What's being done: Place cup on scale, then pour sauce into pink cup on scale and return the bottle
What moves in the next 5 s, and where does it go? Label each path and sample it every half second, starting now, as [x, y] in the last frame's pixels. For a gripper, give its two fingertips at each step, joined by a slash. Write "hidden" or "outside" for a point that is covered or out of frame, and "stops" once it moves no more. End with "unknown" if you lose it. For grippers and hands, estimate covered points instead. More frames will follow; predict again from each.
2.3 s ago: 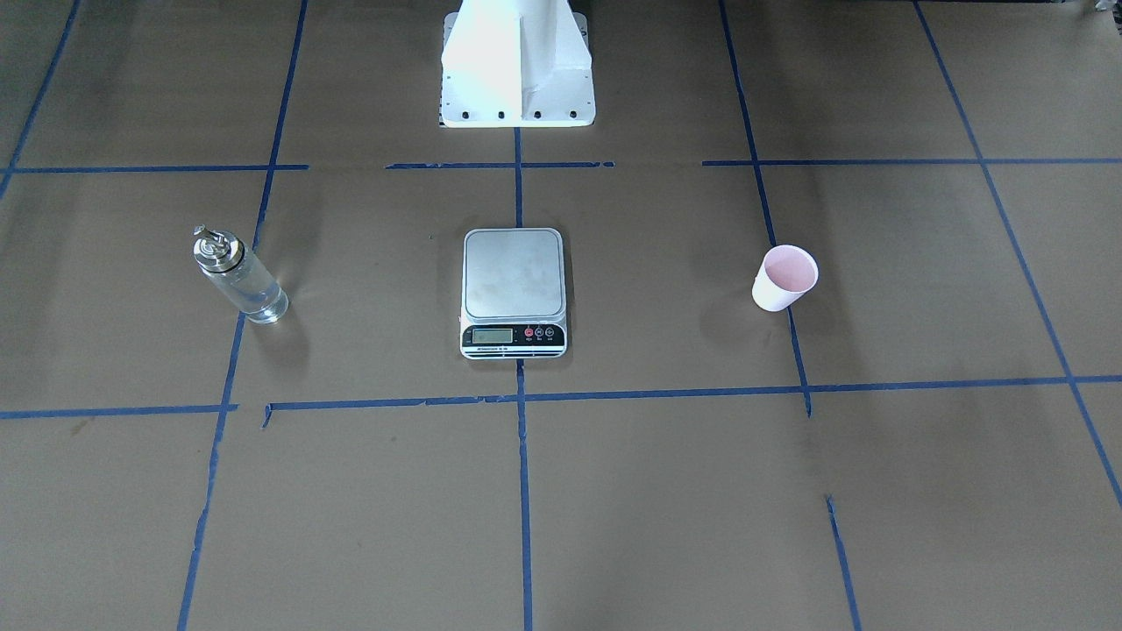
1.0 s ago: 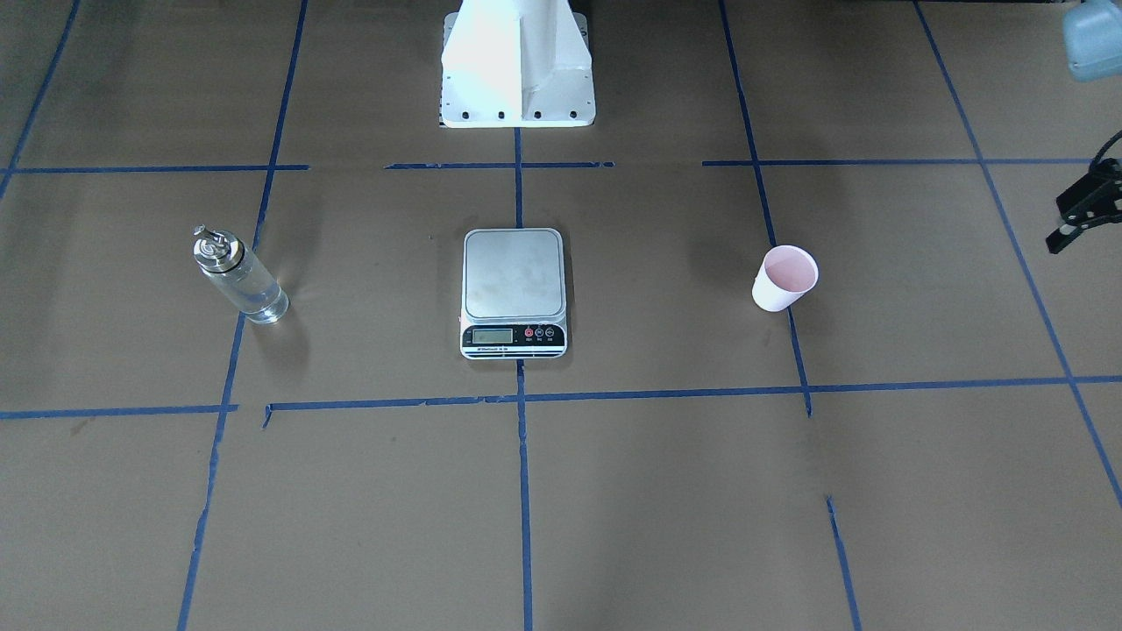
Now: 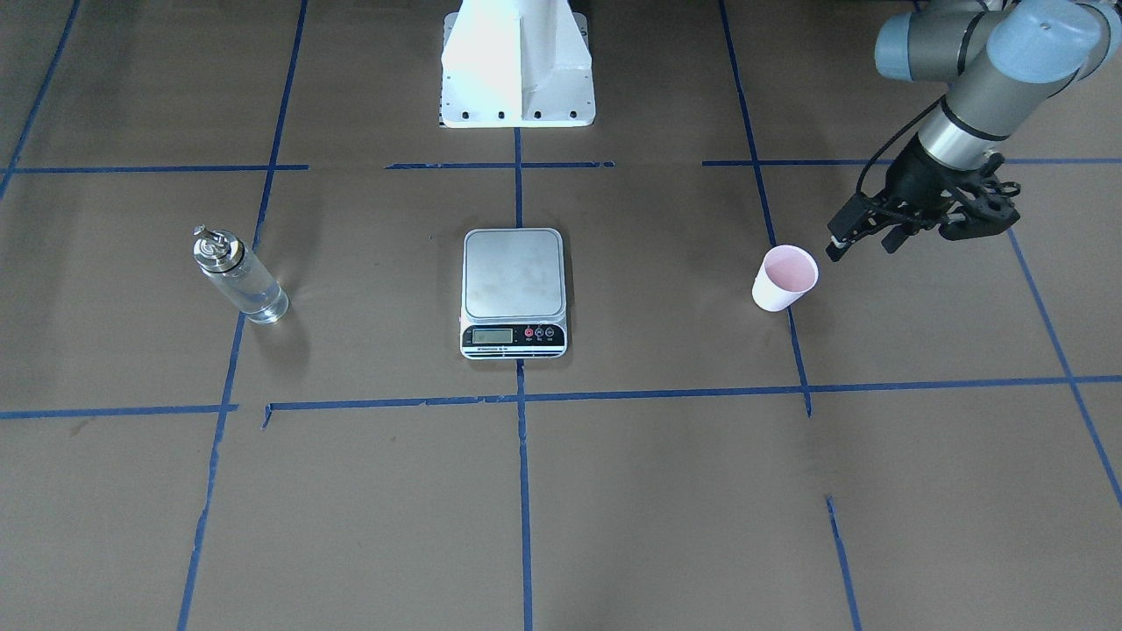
pink cup: [784, 279] [784, 279] [784, 279] [779, 270] [773, 259] [756, 248] [641, 236] [543, 231] [515, 252] stops
right gripper: [835, 254]/[891, 245] [817, 260]/[873, 252] [799, 265]/[855, 258] [794, 258]/[835, 253] [791, 249]/[814, 245] [777, 239]/[784, 237] [661, 223]/[668, 223] [561, 215]/[568, 217] [530, 233]/[539, 234] [518, 216]/[550, 211] [507, 199]/[560, 188]

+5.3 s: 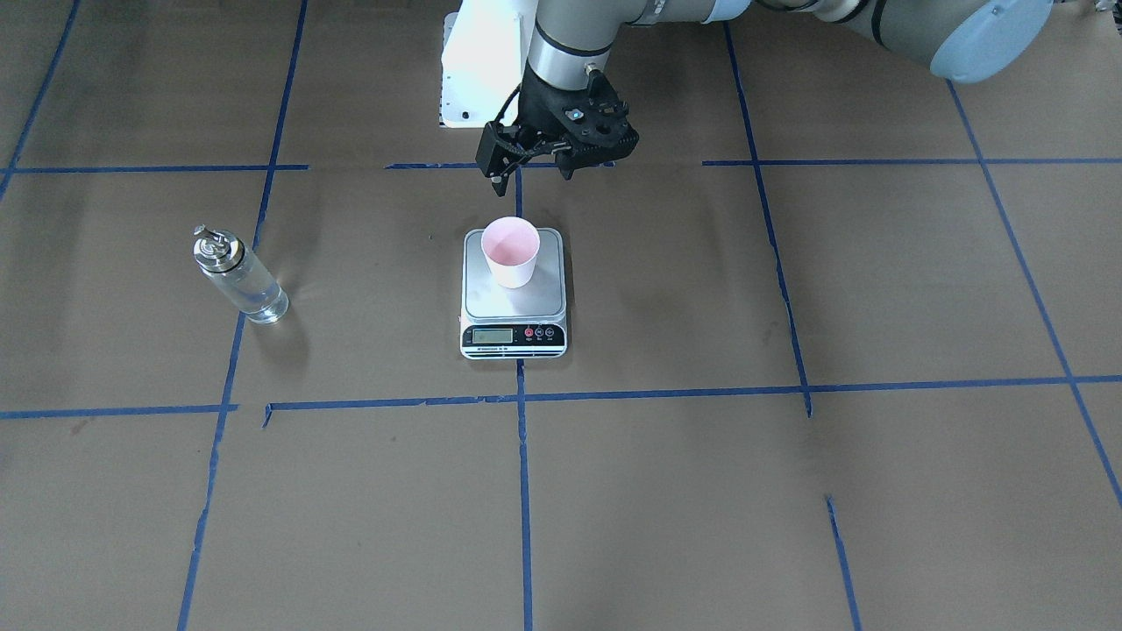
left gripper: outside outside [3, 138]/[86, 133] [64, 145]/[144, 142] [138, 152]/[214, 152] [170, 180]/[244, 181] [187, 205]/[263, 207] [196, 228]/[276, 230] [201, 248]/[283, 249] [200, 264]/[280, 263] [198, 279]/[277, 278]
right gripper: [500, 189]/[566, 174] [599, 188]/[672, 178] [698, 188]/[777, 183] [780, 198]/[864, 197] [858, 211]/[947, 213] [962, 230]/[1052, 241] [1036, 241]/[1105, 256] [1087, 246]/[1116, 260] [1119, 249]/[1120, 263] outside outside

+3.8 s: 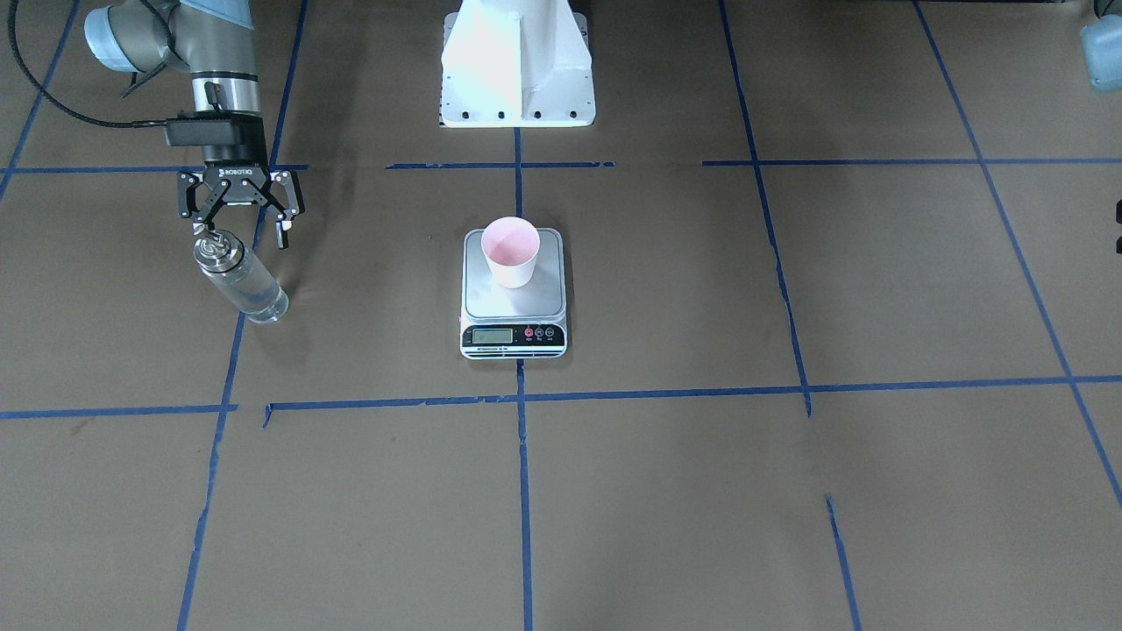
clear bottle with metal spout: [242, 277] [242, 277] [242, 277] [242, 277] [236, 277] [224, 276] [224, 272] [255, 260] [285, 249] [324, 247] [363, 253]
left gripper: [202, 242]/[284, 244] [200, 258]/[281, 258] [199, 273]/[278, 272] [201, 285]/[279, 284] [200, 291]/[275, 290] [193, 295]/[263, 292] [196, 294]/[262, 290] [223, 281]/[290, 282] [251, 268]/[318, 274] [292, 263]/[351, 272] [337, 265]/[382, 277]

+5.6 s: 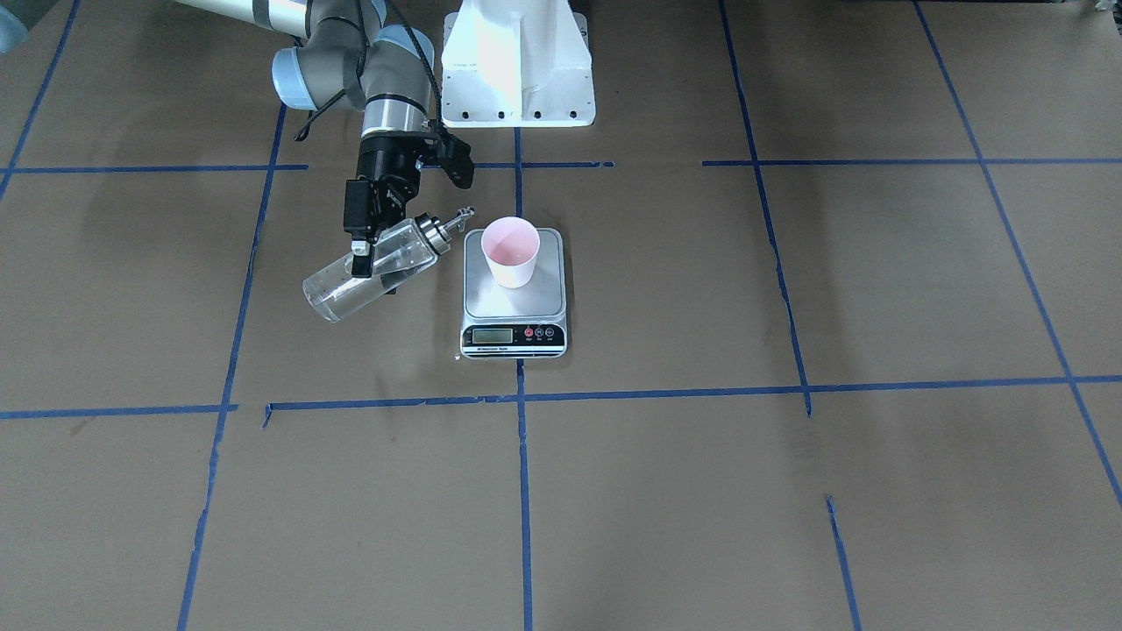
clear bottle with metal spout: [380, 266] [382, 264] [383, 261] [385, 259] [387, 258] [388, 256] [390, 252] [391, 246] [369, 245] [337, 247] [304, 248]
left gripper: [361, 273]/[393, 289] [368, 271]/[388, 288] [375, 268]/[384, 286] [378, 265]/[384, 285] [378, 262]/[387, 284] [377, 259]/[390, 283] [374, 255]/[396, 279] [368, 250]/[405, 274] [343, 254]/[390, 272] [307, 262]/[363, 274] [272, 271]/[335, 275]

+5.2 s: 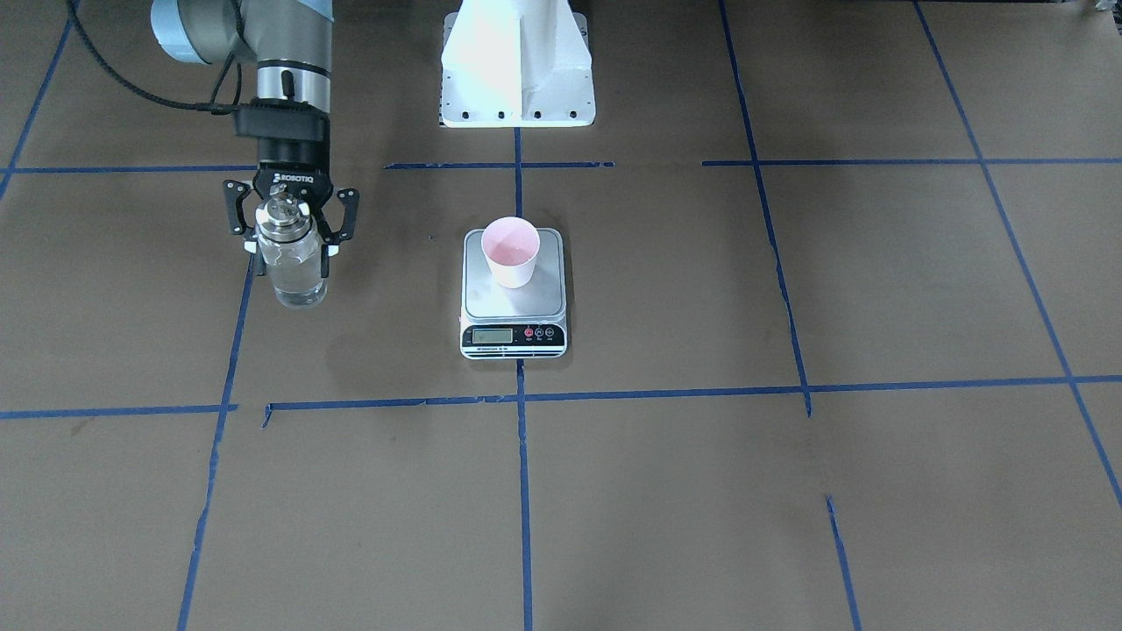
clear bottle with metal spout: [293, 249] [259, 268] [226, 288] [205, 299] [214, 292] stops
left gripper: [260, 273]/[326, 275] [230, 287]/[292, 294] [200, 301]/[258, 313] [182, 308]/[235, 324] [189, 303]/[242, 317] [189, 301]/[243, 315] [189, 299]/[243, 313] [185, 288]/[245, 304] [174, 267]/[248, 286] [176, 220]/[255, 240] [187, 155]/[266, 173]

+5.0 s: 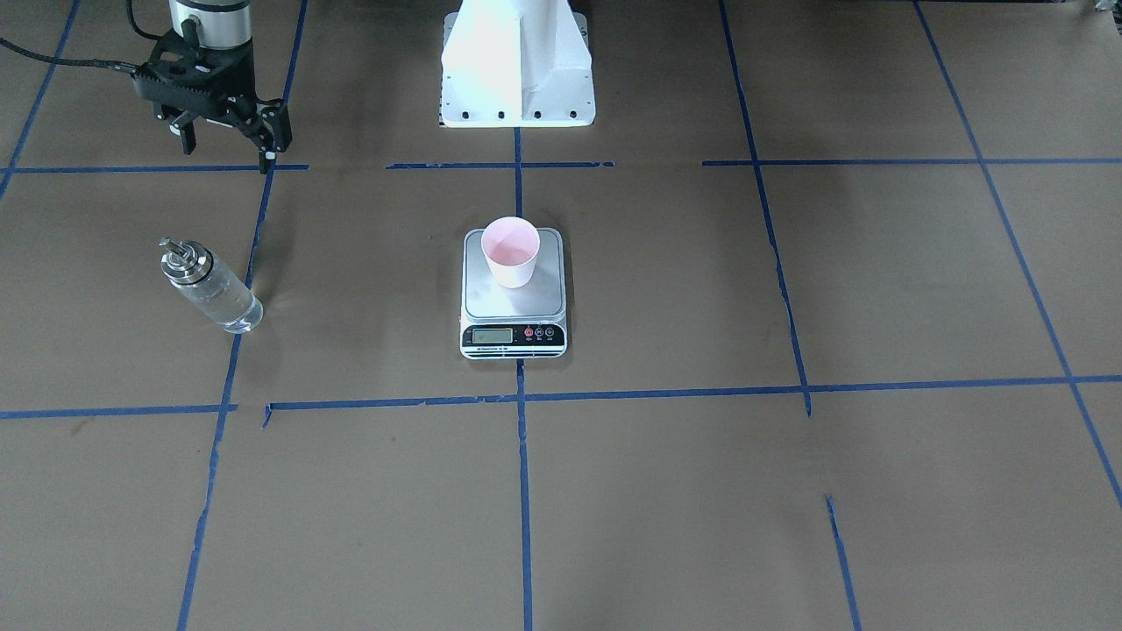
left gripper: [188, 151]/[266, 168] [101, 162]/[152, 177] [15, 173]/[38, 186] outside outside outside outside outside outside outside outside

